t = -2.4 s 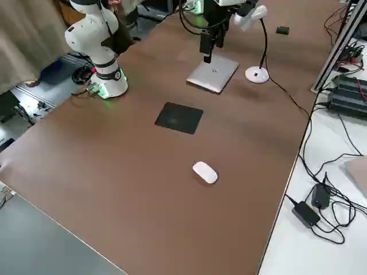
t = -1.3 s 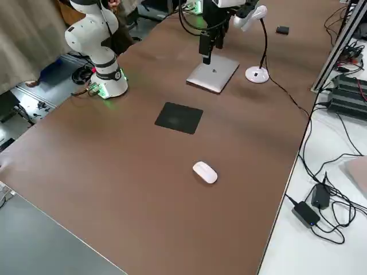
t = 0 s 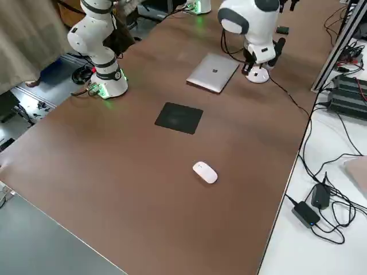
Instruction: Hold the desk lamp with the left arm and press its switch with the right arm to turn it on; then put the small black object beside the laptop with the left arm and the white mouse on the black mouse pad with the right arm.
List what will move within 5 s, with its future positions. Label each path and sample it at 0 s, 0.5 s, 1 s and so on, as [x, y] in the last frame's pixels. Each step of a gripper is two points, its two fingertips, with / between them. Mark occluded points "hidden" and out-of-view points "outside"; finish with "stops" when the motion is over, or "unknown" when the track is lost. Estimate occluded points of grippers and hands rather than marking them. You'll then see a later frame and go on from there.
left gripper: [247, 74]/[256, 63] [252, 77]/[257, 69] [255, 79]/[259, 75] [256, 82]/[258, 80] [256, 82]/[258, 79] [256, 82]/[259, 79] [257, 81]/[259, 79] [255, 81]/[258, 79] [253, 81]/[255, 79] [252, 79]/[255, 77] [252, 77]/[254, 75]
right gripper: [280, 13]/[291, 11] [275, 33]/[287, 32] [270, 51]/[282, 50] [264, 57]/[276, 57] [260, 59]/[273, 59] [256, 60]/[269, 60] [256, 61]/[268, 61] [257, 61]/[269, 61] stops

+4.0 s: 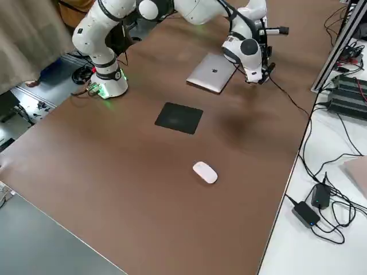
left gripper: [253, 81]/[255, 79] [252, 79]/[255, 77] [252, 77]/[254, 75] [252, 76]/[254, 74] [252, 75]/[254, 74] [252, 75]/[254, 73] [253, 74]/[255, 73] [256, 70]/[258, 68] [258, 68]/[260, 66] [255, 74]/[257, 72] [254, 74]/[256, 73]

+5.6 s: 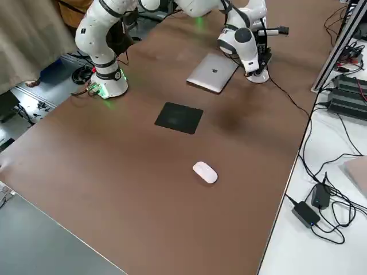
left gripper: [253, 75]/[255, 73] [253, 75]/[255, 73] [253, 75]/[255, 73] [253, 75]/[255, 73] [253, 73]/[256, 71] [254, 71]/[256, 69] [254, 75]/[258, 71] [254, 91]/[262, 79] [236, 123]/[246, 108] [210, 159]/[223, 145] [205, 167]/[217, 154]
right gripper: [260, 61]/[265, 61] [260, 61]/[265, 61] [260, 61]/[265, 61] [260, 61]/[265, 61] [259, 61]/[266, 61] [259, 61]/[267, 61] [258, 60]/[268, 60] [257, 59]/[269, 59] [258, 54]/[270, 53] [262, 44]/[272, 43] [273, 33]/[280, 29]

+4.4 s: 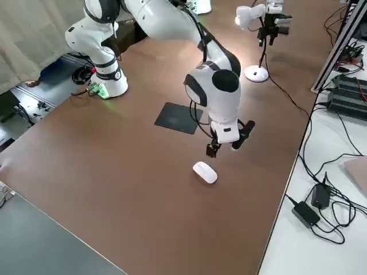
white computer mouse: [205, 172] [205, 172] [205, 172] [205, 172] [206, 172] [207, 171] [208, 170] [209, 164] [211, 155] [211, 144] [199, 127]
small black box: [283, 30] [283, 30] [283, 30] [283, 30] [283, 30] [283, 30] [283, 30] [278, 31] [269, 32] [260, 35] [245, 42]
left gripper: [212, 157]/[224, 143] [206, 166]/[218, 152] [200, 174]/[212, 162] [199, 177]/[210, 166] [200, 177]/[210, 167] [201, 176]/[211, 165] [201, 176]/[212, 164] [203, 170]/[213, 159] [206, 161]/[216, 149] [206, 149]/[215, 138] [194, 132]/[202, 122]
right gripper: [260, 46]/[271, 45] [271, 35]/[278, 32] [281, 24]/[285, 19] [285, 22]/[288, 17] [285, 28]/[288, 22] [283, 31]/[286, 26] [282, 33]/[285, 27] [277, 34]/[279, 28] [268, 35]/[271, 29] [258, 38]/[261, 32] [243, 45]/[246, 39]

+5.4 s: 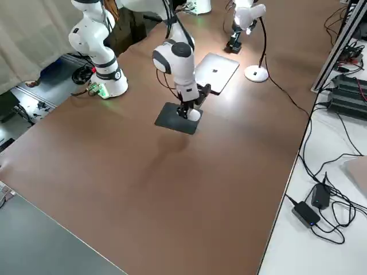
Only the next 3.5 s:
white computer mouse: [189, 113] [183, 116] [179, 117] stops
left gripper: [184, 118]/[192, 108] [179, 120]/[186, 110] [183, 110]/[192, 99] [204, 84]/[214, 67] [206, 70]/[221, 52] [206, 66]/[222, 49] [207, 63]/[222, 47] [207, 61]/[222, 45]
right gripper: [231, 50]/[235, 44] [230, 53]/[235, 46] [235, 48]/[241, 41] [249, 33]/[254, 25] outside outside outside outside

